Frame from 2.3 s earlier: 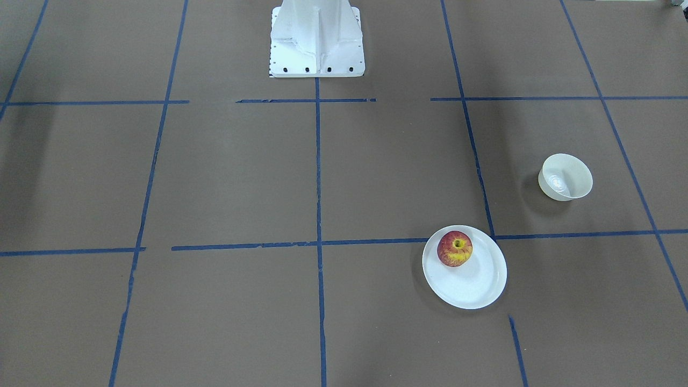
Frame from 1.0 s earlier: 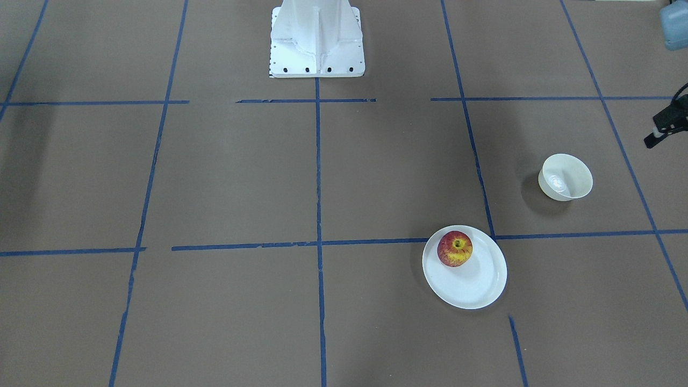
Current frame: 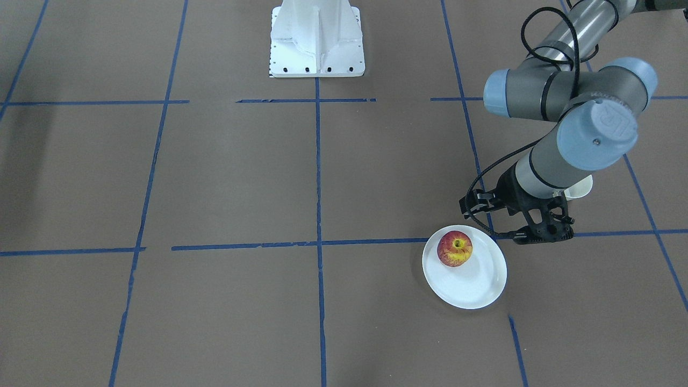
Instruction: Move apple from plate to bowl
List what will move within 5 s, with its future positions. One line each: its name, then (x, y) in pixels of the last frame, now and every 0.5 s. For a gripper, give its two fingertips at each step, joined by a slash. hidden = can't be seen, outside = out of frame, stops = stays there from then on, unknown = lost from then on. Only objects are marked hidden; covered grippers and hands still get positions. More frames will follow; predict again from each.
red and yellow apple: (455, 248) (455, 248) (455, 248) (455, 248) (455, 249) (461, 248) (511, 224) (560, 196) (575, 174) (572, 167) (570, 171)
robot's left gripper: (509, 210)/(469, 213) (486, 247)/(448, 252) (481, 253)/(443, 257) (475, 248)/(438, 252) (472, 245)/(436, 248) (472, 248)/(444, 250) (513, 237)/(484, 240) (570, 195)/(540, 196) (599, 167)/(571, 169) (578, 164)/(552, 165) (576, 164)/(550, 165)

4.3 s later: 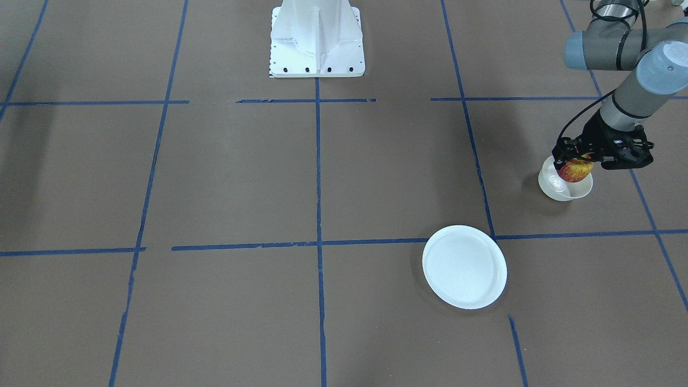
robot's left gripper: (583, 164)/(557, 166) (576, 164)/(550, 165) (579, 163)/(548, 165) (582, 162)/(547, 164) (577, 179)/(539, 181) (621, 191)/(574, 186) outside/(671, 173) outside outside outside outside

